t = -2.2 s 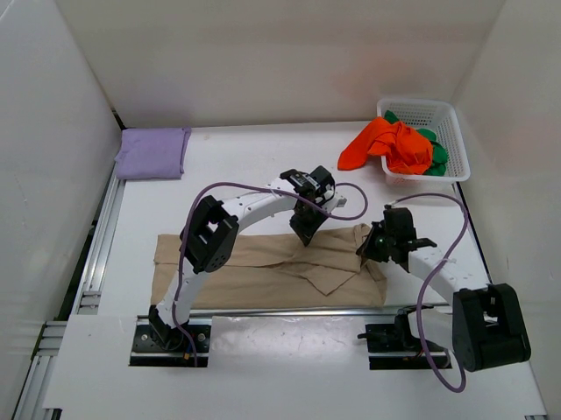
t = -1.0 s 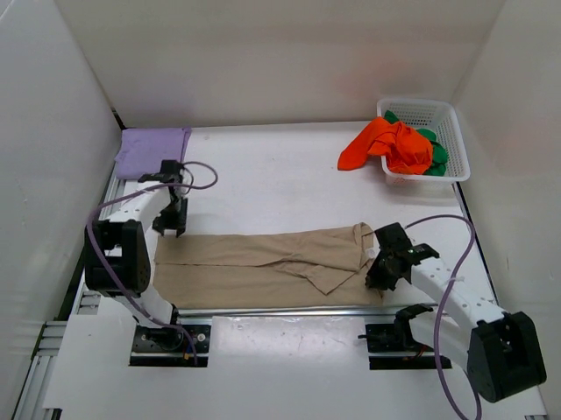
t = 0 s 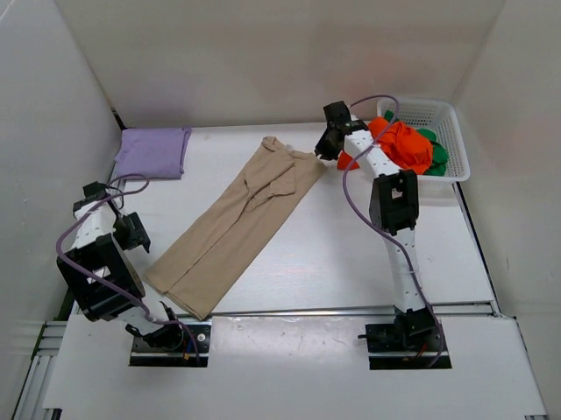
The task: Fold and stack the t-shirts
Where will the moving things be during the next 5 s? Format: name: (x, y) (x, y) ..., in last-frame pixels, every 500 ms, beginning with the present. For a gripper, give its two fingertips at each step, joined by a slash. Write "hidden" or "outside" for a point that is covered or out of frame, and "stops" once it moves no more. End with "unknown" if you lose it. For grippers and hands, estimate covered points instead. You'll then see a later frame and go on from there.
tan t-shirt: (235, 225) (235, 225) (235, 225) (235, 225) (235, 225) (245, 227) (263, 229) (272, 229) stops
robot's left gripper: (124, 263)/(148, 251) (112, 255)/(137, 239) (100, 254)/(132, 235) (88, 258)/(123, 237) (89, 258)/(123, 237) (97, 259)/(129, 240) (103, 208)/(137, 195) (192, 212)/(222, 225) (209, 194)/(239, 210) (218, 284)/(238, 297) (215, 303)/(234, 313)
robot's right gripper: (318, 154)/(321, 156) (303, 186)/(316, 191) (239, 279)/(255, 284) (208, 293)/(222, 301) (209, 291)/(223, 301) (230, 295)/(230, 295) (291, 297)/(291, 297) (301, 293)/(314, 294) (310, 292)/(327, 290) (308, 306)/(325, 305) (300, 312)/(317, 313)

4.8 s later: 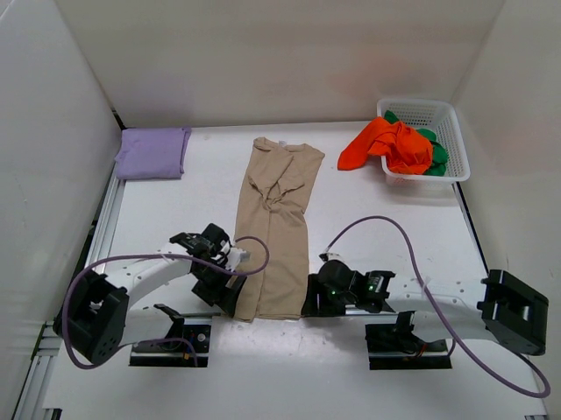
tan t-shirt: (272, 229) (272, 229) (272, 229) (274, 226) (276, 213) (277, 197) (276, 196) (276, 196) (276, 196) (276, 199) (276, 204)
robot's left gripper: (214, 303)/(234, 314) (224, 302)/(237, 309) (234, 307)/(235, 308) (237, 294)/(238, 294) (238, 249)/(239, 249) (242, 213)/(243, 213) (239, 196)/(244, 196) (216, 204)/(229, 204) (225, 240)/(239, 241) (229, 237)/(239, 238) (231, 241)/(233, 241)
robot's right gripper: (302, 311)/(318, 311) (299, 314)/(314, 314) (296, 313)/(305, 313) (293, 305)/(293, 305) (310, 262)/(310, 262) (305, 209)/(305, 209) (303, 196)/(310, 198) (303, 218)/(317, 222) (291, 242)/(304, 247) (294, 241)/(308, 247) (305, 251)/(305, 251)

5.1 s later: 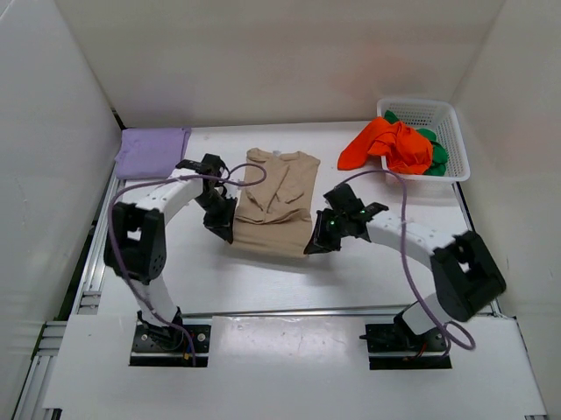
tan t-shirt: (276, 205) (276, 222) (276, 236) (276, 242) (276, 242) (276, 242) (276, 242) (276, 242) (276, 242) (277, 240) (276, 226)
robot's left gripper: (230, 242)/(231, 242) (207, 267)/(220, 274) (262, 243)/(280, 268) (264, 236)/(283, 259) (250, 196)/(273, 213) (222, 187)/(252, 203) (221, 261)/(242, 273) (234, 293)/(250, 301) (243, 298)/(246, 299) (241, 288)/(242, 289) (236, 261)/(237, 261)
robot's right gripper: (306, 252)/(306, 252) (317, 292)/(317, 292) (315, 298)/(315, 298) (315, 298)/(315, 298) (316, 297)/(316, 297) (308, 291)/(326, 295) (310, 295)/(329, 299) (308, 299)/(325, 305) (304, 296)/(317, 300) (319, 291)/(319, 291) (317, 272)/(317, 272)

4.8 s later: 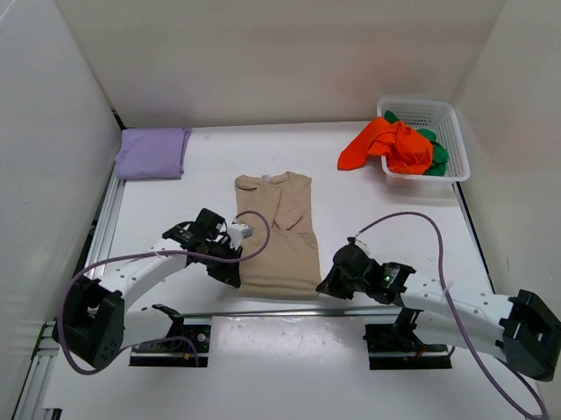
tan t-shirt: (277, 237) (274, 214) (274, 212) (273, 207) (276, 202) (276, 202) (276, 203) (272, 202) (262, 198) stops
robot's left gripper: (238, 283)/(239, 284) (227, 230)/(228, 230) (234, 191)/(235, 191) (236, 176)/(240, 175) (223, 160)/(234, 160) (262, 161)/(277, 165) (253, 163)/(265, 166) (252, 170)/(253, 170) (237, 150)/(239, 150) (234, 159)/(235, 159) (220, 143)/(238, 146)
robot's right gripper: (319, 288)/(319, 288) (316, 237)/(316, 237) (317, 200)/(317, 200) (314, 187)/(315, 188) (319, 172)/(327, 176) (314, 187)/(329, 194) (311, 188)/(322, 193) (312, 190)/(313, 190) (297, 178)/(297, 178) (295, 170)/(296, 170) (318, 164)/(324, 167)

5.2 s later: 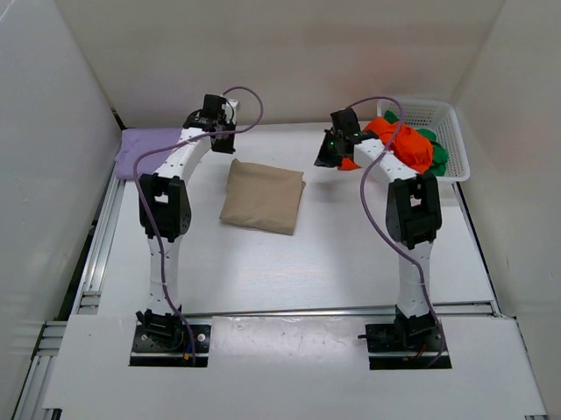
tan t-shirt: (262, 198) (262, 197) (264, 195) (264, 195) (266, 195) (253, 188) (224, 168) (193, 150) (169, 146) (159, 150) (159, 150)
robot's left gripper: (229, 151)/(233, 151) (238, 169)/(242, 170) (220, 157)/(241, 160) (216, 184)/(240, 186) (230, 194)/(245, 193) (236, 197)/(237, 196) (194, 152)/(196, 152) (175, 133)/(178, 133) (140, 131)/(143, 131) (114, 149)/(133, 146) (129, 133)/(162, 129)
robot's right gripper: (315, 162)/(316, 163) (299, 177)/(299, 177) (300, 169)/(305, 172) (304, 168)/(316, 173) (297, 200)/(305, 205) (303, 202)/(311, 207) (329, 198)/(339, 202) (336, 211)/(347, 215) (339, 212)/(351, 216) (340, 204)/(353, 208) (380, 137)/(400, 150)

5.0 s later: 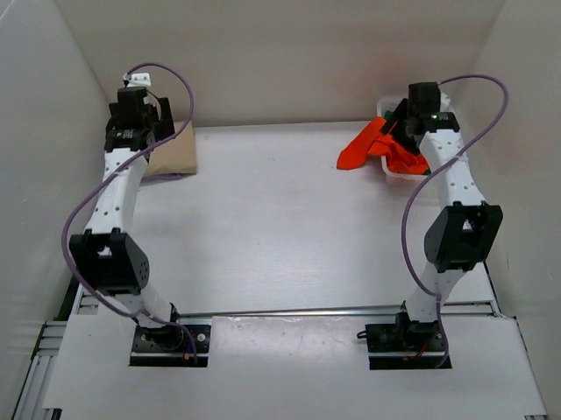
orange t-shirt: (389, 146) (389, 146) (382, 146) (336, 147) (298, 171) (262, 203) (247, 217) (256, 218) (343, 226) (376, 232) (285, 232)
robot's left gripper: (130, 132)/(163, 128) (157, 166)/(187, 164) (140, 172)/(174, 169) (139, 187)/(174, 185) (151, 203)/(184, 202) (155, 249)/(185, 253) (175, 241)/(195, 245) (168, 219)/(169, 219) (93, 141)/(95, 140) (122, 168)/(134, 166) (127, 182)/(153, 180)
robot's right gripper: (386, 134)/(406, 147) (400, 157)/(408, 164) (427, 123)/(428, 124) (368, 72)/(369, 72) (304, 158)/(328, 167) (288, 212)/(312, 215) (303, 222)/(310, 224) (325, 205)/(325, 205) (408, 170)/(408, 170) (347, 138)/(347, 138) (266, 140)/(297, 144)

